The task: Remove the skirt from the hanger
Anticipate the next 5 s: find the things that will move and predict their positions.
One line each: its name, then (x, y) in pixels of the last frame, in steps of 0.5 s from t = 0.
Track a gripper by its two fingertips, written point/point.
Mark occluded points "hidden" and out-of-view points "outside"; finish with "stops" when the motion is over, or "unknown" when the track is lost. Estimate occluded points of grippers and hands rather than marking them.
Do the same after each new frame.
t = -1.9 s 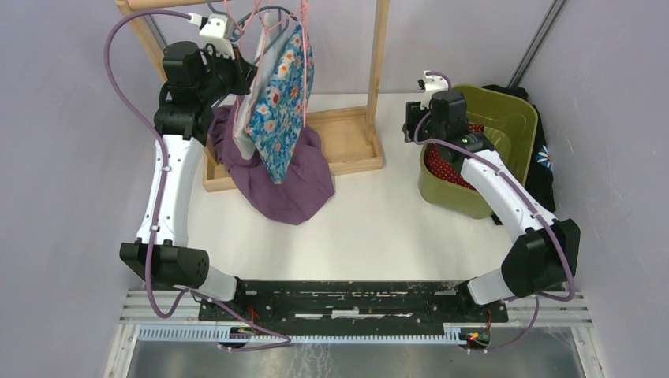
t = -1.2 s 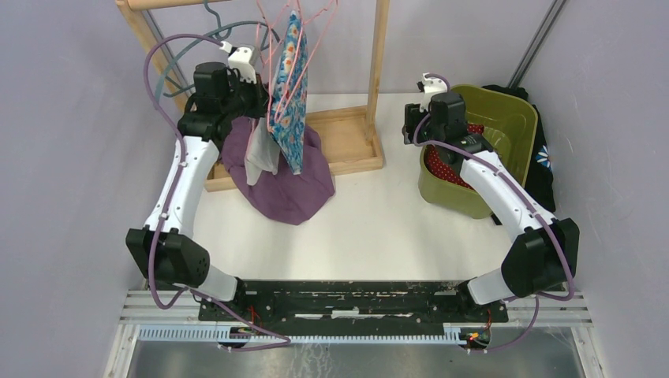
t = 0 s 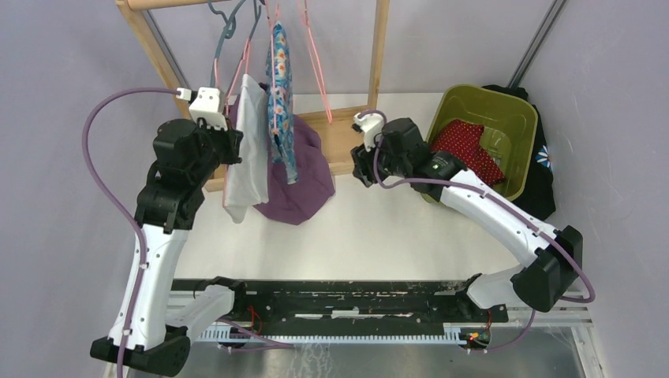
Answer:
white skirt: (246, 151) (245, 155) (249, 155) (256, 153) (254, 150) (260, 144) (337, 139) (428, 135) (444, 133) (447, 147) (447, 148)
blue floral skirt: (280, 102) (305, 101) (291, 102) (299, 100) (287, 102) (299, 103) (299, 103) (296, 103) (294, 102) (291, 105) (289, 106)
pink wire hanger: (232, 125) (234, 131) (237, 132) (239, 133) (239, 133) (241, 133) (241, 131) (241, 129) (242, 124) (243, 108) (244, 77)
pink wire hanger: (275, 61) (294, 58) (284, 58) (289, 58) (279, 58) (288, 58) (289, 58) (289, 58) (288, 58) stops
robot's left gripper: (242, 132)/(242, 132) (244, 142)/(244, 142) (248, 142)/(248, 142) (248, 142)/(248, 142) (248, 142)/(248, 142) (248, 143)/(248, 143) (250, 142)/(250, 142) (250, 139)/(250, 139) (248, 137)/(248, 137) (251, 118)/(251, 118) (255, 76)/(255, 76)
robot's right gripper: (354, 173)/(366, 163) (303, 217)/(311, 200) (266, 235)/(272, 215) (247, 228)/(254, 210) (254, 192)/(254, 192) (284, 169)/(284, 169) (360, 86)/(360, 86) (461, 54)/(461, 54) (481, 98)/(481, 98) (479, 129)/(486, 130) (477, 130)/(495, 133)

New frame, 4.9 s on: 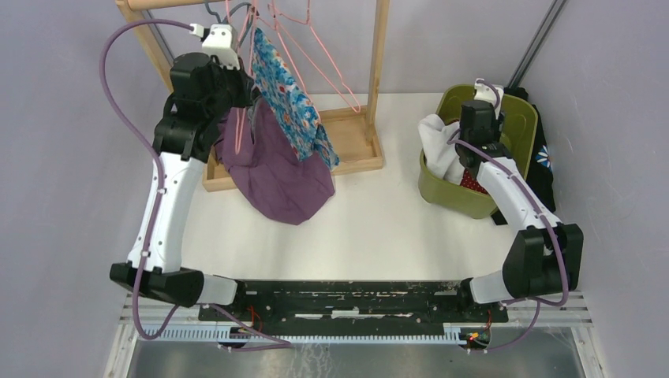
blue floral skirt: (290, 107) (288, 106) (285, 103) (288, 105) (284, 107) (278, 106) (282, 107) (281, 104) (276, 114) (265, 112) (273, 160)
pink wire hanger: (244, 79) (248, 69) (246, 61) (251, 66) (245, 66) (254, 63) (258, 64) (256, 63) (253, 63) (243, 64) (251, 63)
pink wire hanger: (283, 58) (281, 58) (278, 59) (282, 60) (277, 60) (272, 60) (277, 60) (275, 60) (267, 66) (251, 74) (261, 123)
pink wire hanger: (319, 56) (314, 58) (313, 59) (309, 59) (307, 58) (306, 56) (307, 56) (308, 56) (308, 58) (305, 59) (313, 59)
robot's left gripper: (252, 80)/(252, 80) (264, 62)/(264, 62) (254, 64)/(254, 64) (244, 75)/(265, 76) (224, 71)/(249, 73) (243, 62)/(265, 65) (262, 60)/(284, 63) (273, 66)/(273, 66) (263, 70)/(263, 70) (250, 68)/(250, 68) (259, 125)/(259, 125)
robot's right gripper: (475, 131)/(492, 134) (483, 122)/(501, 127) (482, 122)/(500, 126) (481, 122)/(499, 126) (477, 123)/(494, 126) (477, 123)/(494, 127) (477, 123)/(494, 127) (477, 124)/(493, 127) (461, 126)/(470, 127) (438, 131)/(448, 130) (408, 144)/(418, 141)

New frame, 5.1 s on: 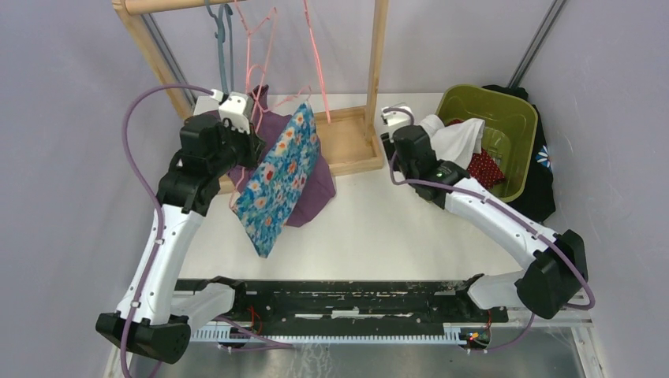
blue floral skirt: (278, 180) (283, 184) (292, 178) (295, 177) (295, 173) (293, 172) (302, 160) (357, 133) (453, 143) (473, 140) (475, 139)
robot's left gripper: (265, 143)/(265, 143) (272, 149)/(272, 149) (274, 148)/(274, 148) (277, 145)/(277, 145) (274, 145)/(274, 145) (275, 147)/(275, 147) (277, 151)/(277, 151) stops
robot's right gripper: (392, 151)/(403, 147) (311, 206)/(321, 193) (269, 218)/(280, 203) (263, 228)/(274, 213) (281, 200)/(281, 200) (304, 178)/(304, 178) (332, 106)/(332, 106) (421, 20)/(421, 20) (540, 5)/(540, 5) (605, 3)/(605, 3) (613, 21)/(613, 21)

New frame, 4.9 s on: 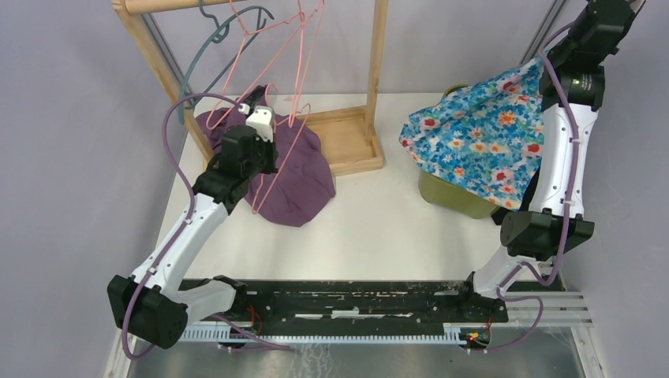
blue floral skirt: (483, 137) (454, 146) (445, 145) (447, 146) (452, 146) (454, 146) (459, 148) (466, 149) stops
pink wire hanger: (278, 144) (278, 145) (279, 146) (279, 146) (279, 146) (279, 146) (279, 146) (279, 146) (275, 139) (271, 110) (273, 79)
robot's left gripper: (276, 153)/(276, 153) (277, 154)/(277, 154) (278, 155)/(278, 155) (278, 156)/(278, 156) (279, 156)/(279, 156) (279, 156)/(279, 156) (279, 156)/(279, 156) (279, 156)/(279, 156) (273, 148)/(273, 148) (275, 123)/(275, 123) (276, 77)/(276, 77)
robot's right gripper: (624, 15)/(624, 15) (503, 104)/(503, 104) (457, 145)/(458, 145) (470, 125)/(485, 128) (442, 127)/(457, 127) (443, 134)/(443, 134) (511, 134)/(511, 134) (474, 154)/(479, 155) (474, 119)/(496, 123) (457, 114)/(481, 117) (456, 115)/(479, 117)

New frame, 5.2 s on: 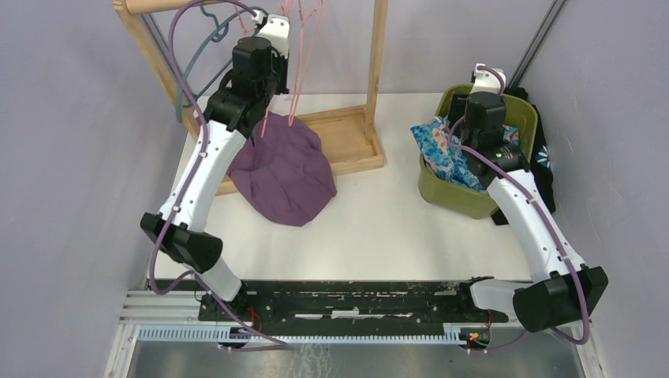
pink wire hanger: (275, 66) (270, 70) (263, 60) (280, 56) stops
teal plastic hanger: (215, 53) (222, 55) (225, 57) (228, 57) (231, 57) (229, 59) (224, 57) stops
robot's left gripper: (279, 70)/(279, 70) (275, 72)/(275, 72) (272, 55)/(272, 55) (284, 58)/(284, 58) (280, 58)/(287, 59) (267, 62)/(287, 66) (252, 83)/(274, 87) (253, 103)/(274, 107) (248, 138)/(268, 141) (243, 163)/(263, 163) (233, 159)/(251, 156)
robot's right gripper: (456, 115)/(479, 117) (455, 116)/(478, 118) (454, 116)/(477, 118) (453, 118)/(477, 120) (453, 119)/(476, 121) (452, 121)/(475, 123) (445, 128)/(468, 129) (414, 140)/(436, 137) (371, 166)/(389, 156) (346, 167)/(362, 156) (350, 174)/(367, 162)

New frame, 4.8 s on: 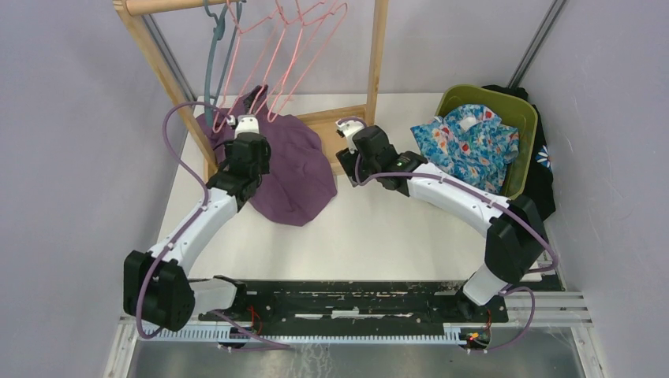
purple skirt: (275, 165) (275, 165) (275, 165) (277, 165) (285, 166) (293, 169) (296, 171) (301, 162) (383, 140) (444, 127) (487, 127)
pink wire hanger: (281, 58) (285, 60) (286, 60) (289, 60) (294, 59) (302, 56) (302, 59) (300, 56) (310, 57) (296, 58) (296, 59)
pink wire hanger: (307, 56) (307, 57) (309, 58) (310, 59) (315, 58) (318, 57) (316, 57) (318, 56) (331, 49) (314, 56) (315, 57)
teal plastic hanger: (221, 57) (220, 49) (213, 52) (209, 56) (215, 57) (233, 57) (232, 53) (237, 54) (237, 55) (233, 60) (231, 60)
robot's left gripper: (239, 162)/(258, 159) (243, 157)/(259, 155) (251, 162)/(265, 161) (273, 162)/(273, 162) (292, 169)/(292, 169) (301, 166)/(301, 166) (297, 169)/(297, 169) (290, 167)/(300, 170) (297, 165)/(311, 168) (294, 160)/(308, 164) (292, 170)/(306, 173)
robot's right gripper: (350, 173)/(366, 162) (351, 175)/(367, 164) (352, 176)/(368, 165) (353, 177)/(369, 166) (353, 179)/(368, 167) (321, 192)/(332, 173) (305, 172)/(306, 169) (347, 160)/(347, 160) (438, 99)/(438, 99) (541, 31)/(541, 31) (637, 38)/(637, 38)

